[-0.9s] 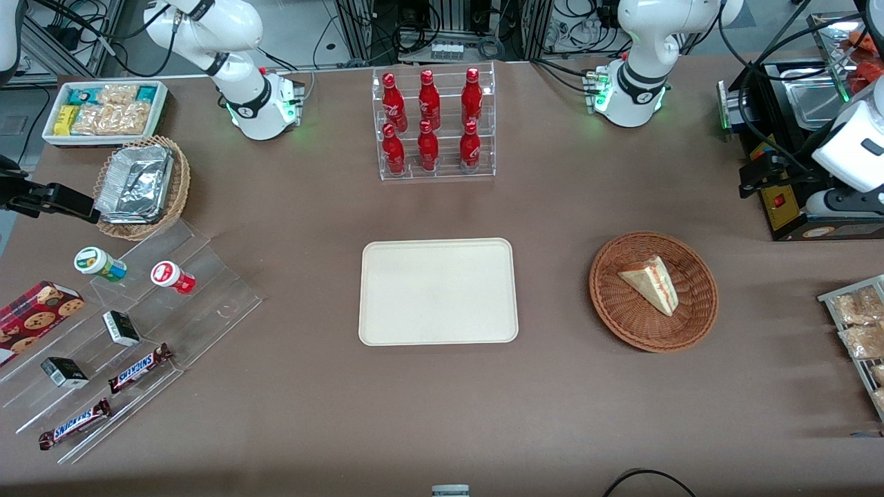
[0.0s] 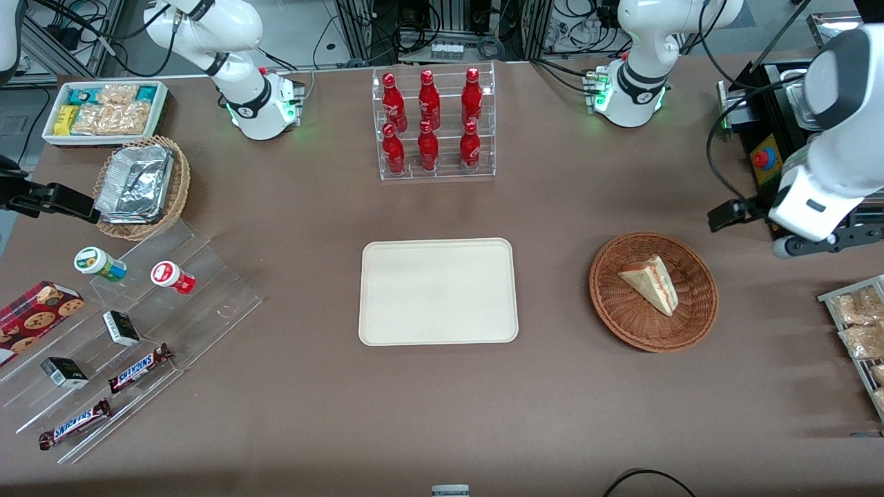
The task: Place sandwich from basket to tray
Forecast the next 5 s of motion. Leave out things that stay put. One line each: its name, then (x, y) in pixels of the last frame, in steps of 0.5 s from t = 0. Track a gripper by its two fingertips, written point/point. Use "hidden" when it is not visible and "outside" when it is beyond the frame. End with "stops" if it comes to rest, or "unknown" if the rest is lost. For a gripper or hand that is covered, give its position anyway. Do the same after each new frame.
triangular sandwich: (652, 284) (652, 284) (652, 284) (652, 284) (652, 284) (643, 285) (613, 287) (582, 289) (534, 291) (482, 290) (476, 289)
gripper: (714, 227)/(763, 217) (690, 255)/(725, 231) (666, 264)/(695, 239) (653, 280)/(677, 255) (642, 283)/(664, 259) (643, 275)/(651, 266) (654, 273)/(658, 269) (598, 268)/(604, 265) (520, 269)/(527, 268) (481, 268)/(487, 268) (474, 271)/(480, 270)

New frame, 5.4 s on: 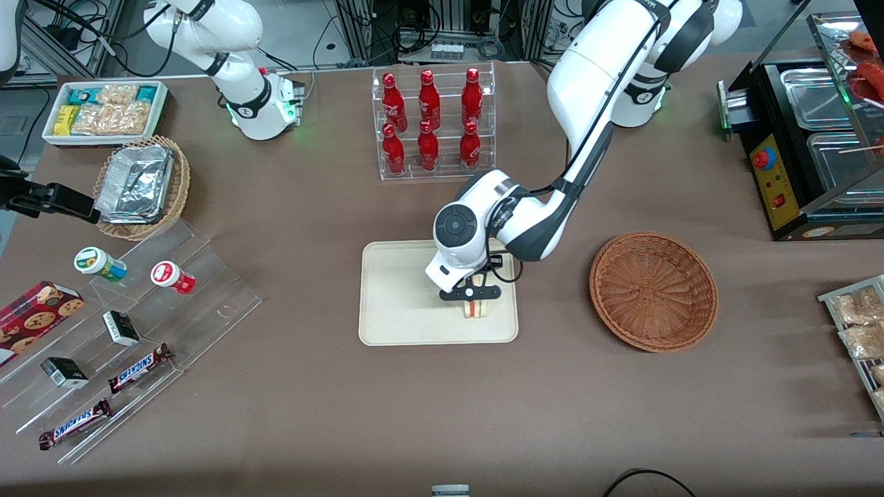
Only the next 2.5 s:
gripper: (474, 271)/(480, 271) (470, 272)/(483, 271) (453, 275)/(491, 273) (488, 289)/(530, 281) (593, 301)/(641, 290) (670, 249)/(725, 242)

